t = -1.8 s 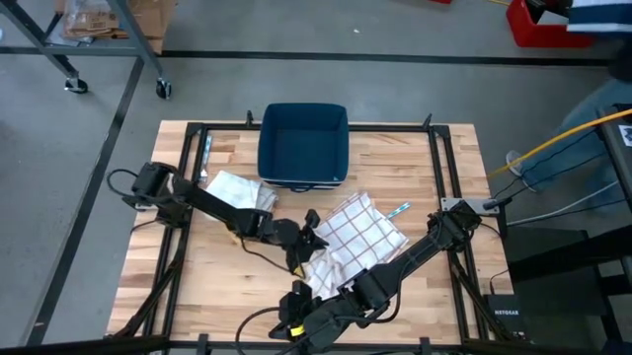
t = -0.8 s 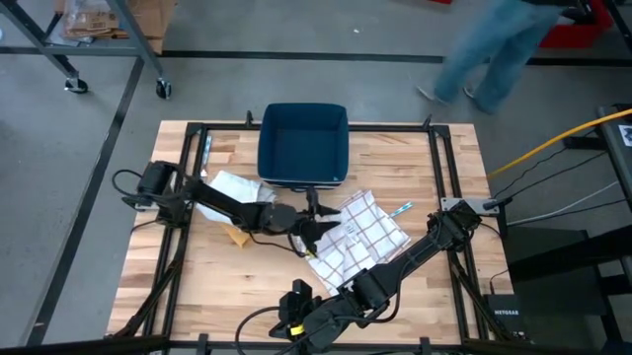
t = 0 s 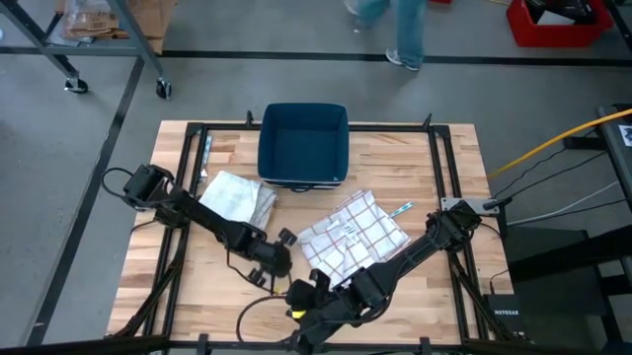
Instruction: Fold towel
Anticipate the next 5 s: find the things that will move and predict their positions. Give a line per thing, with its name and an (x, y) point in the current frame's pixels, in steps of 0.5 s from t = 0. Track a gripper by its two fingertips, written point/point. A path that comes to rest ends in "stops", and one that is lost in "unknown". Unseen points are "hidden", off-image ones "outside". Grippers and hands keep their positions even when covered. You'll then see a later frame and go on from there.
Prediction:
robot's right gripper: (287, 314)/(287, 314) (284, 304)/(288, 295) (313, 292)/(321, 282) (322, 291)/(329, 282) (322, 282)/(329, 274) (322, 281)/(329, 272) (323, 285)/(331, 276) (324, 289)/(332, 281) (323, 287)/(332, 280) (326, 283)/(327, 282) (350, 272)/(351, 272)

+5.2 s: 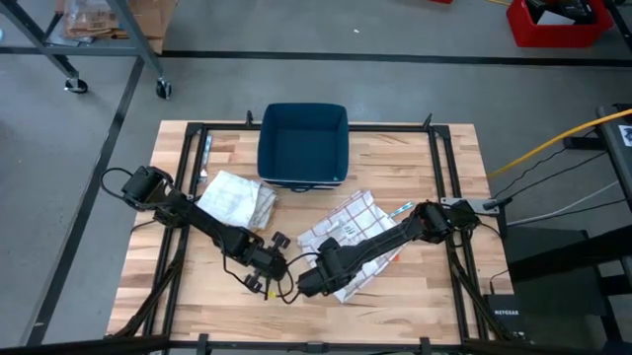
robot's left gripper: (282, 266)/(280, 270) (300, 278)/(298, 281) (314, 257)/(312, 261) (313, 248)/(311, 251) (311, 248)/(310, 251) (310, 249)/(309, 253) (305, 252)/(304, 256) (304, 258)/(302, 262) (320, 245)/(318, 249) (320, 242)/(318, 246) (319, 237)/(317, 241)
robot's right gripper: (348, 267)/(348, 267) (365, 279)/(365, 279) (363, 285)/(371, 279) (356, 286)/(364, 282) (334, 291)/(337, 290) (348, 278)/(351, 277) (362, 272)/(365, 271) (340, 283)/(344, 281) (346, 291)/(350, 288) (344, 287)/(347, 284) (341, 297)/(355, 285)

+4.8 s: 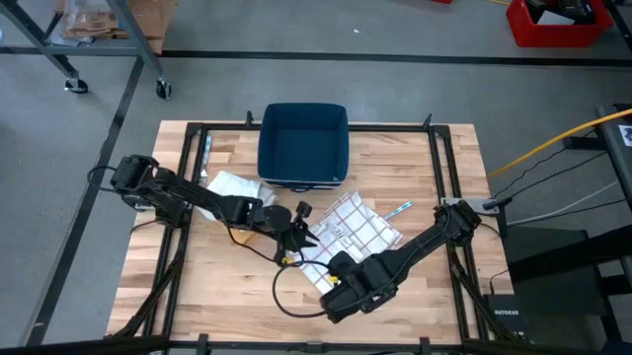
white checkered towel: (347, 246) (346, 246) (328, 248) (322, 250) (320, 251) (320, 251) (320, 251) (320, 252) (314, 261) (297, 284) (299, 280)
robot's left gripper: (318, 241)/(317, 245) (320, 238)/(318, 242) (290, 245)/(288, 248) (288, 253)/(286, 255) (279, 267)/(271, 277) (278, 270)/(268, 279) (276, 269)/(267, 279) (280, 271)/(271, 279) (271, 282)/(271, 282) (242, 310)/(242, 310) (257, 299)/(257, 299)
robot's right gripper: (345, 295)/(354, 286) (326, 307)/(340, 293) (313, 330)/(326, 315) (313, 331)/(325, 316) (314, 325)/(326, 309) (317, 328)/(328, 313) (315, 321)/(325, 306) (313, 313)/(323, 299) (315, 318)/(315, 317) (291, 352)/(292, 351) (302, 331)/(302, 331)

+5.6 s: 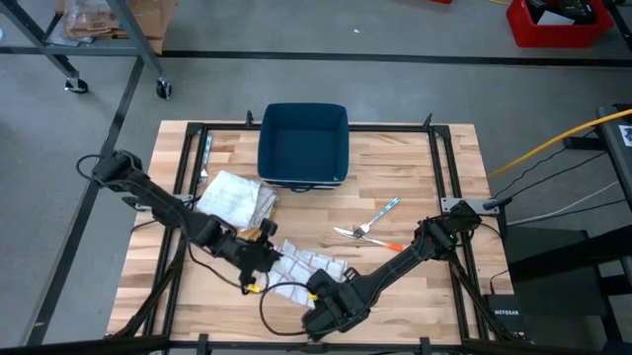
robot's left gripper: (281, 257)/(281, 258) (286, 243)/(285, 249) (290, 234)/(288, 242) (288, 251)/(286, 258) (284, 262)/(282, 268) (282, 265)/(280, 272) (284, 265)/(281, 272) (283, 265)/(281, 272) (290, 271)/(287, 277) stops
robot's right gripper: (327, 300)/(328, 299) (327, 288)/(333, 281) (335, 275)/(342, 269) (336, 273)/(341, 268) (313, 277)/(319, 273) (328, 267)/(333, 263) (331, 271)/(335, 266) (329, 263)/(333, 257) (314, 267)/(318, 262) (328, 263)/(332, 259) (328, 265)/(333, 261)

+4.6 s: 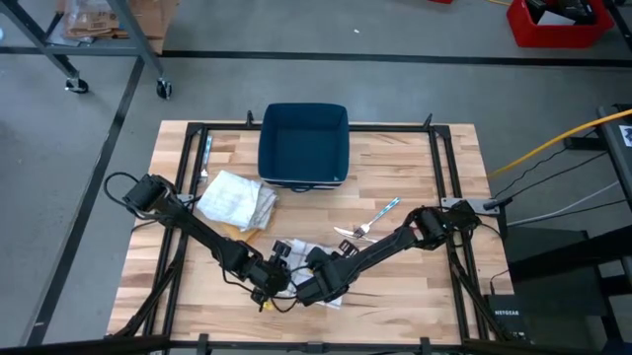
robot's left gripper: (286, 276)/(283, 281) (289, 269)/(286, 275) (298, 245)/(296, 251) (292, 247)/(290, 252) (289, 245)/(286, 251) (282, 242)/(280, 247) (272, 231)/(271, 236) (260, 230)/(259, 234) (251, 241)/(252, 246) (247, 262)/(249, 266) (272, 267)/(274, 270)
robot's right gripper: (328, 265)/(332, 261) (325, 263)/(330, 258) (310, 264)/(314, 259) (319, 271)/(323, 266) (324, 275)/(328, 271) (323, 276)/(327, 271) (325, 261)/(329, 256) (326, 238)/(329, 231) (353, 189)/(356, 182) (393, 185)/(397, 179) (358, 163)/(362, 157)

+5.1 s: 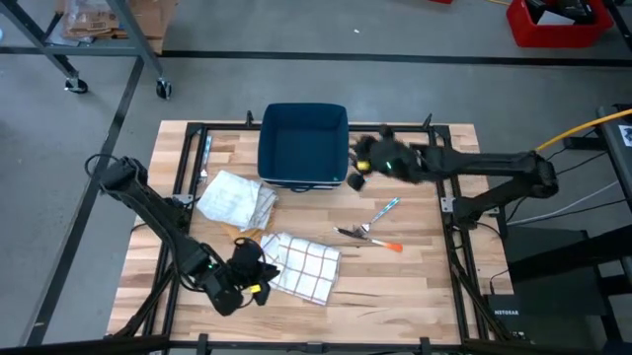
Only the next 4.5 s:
blue fabric bin: (303, 147) (305, 146) (322, 147) (348, 151) stops
robot's left gripper: (276, 269)/(278, 272) (284, 265)/(287, 268) (286, 261)/(289, 264) (286, 261)/(289, 264) (288, 248)/(290, 252) (264, 257)/(264, 258) (247, 250)/(248, 253) (245, 250)/(252, 258) (250, 259)/(257, 265) (251, 258)/(258, 264)
robot's right gripper: (348, 154)/(351, 149) (330, 146)/(334, 142) (350, 143)/(354, 139) (373, 142)/(377, 138) (343, 124)/(347, 119) (339, 179)/(340, 175) (341, 227)/(342, 222) (342, 254)/(344, 248) (336, 266)/(340, 259) (331, 270)/(338, 262)

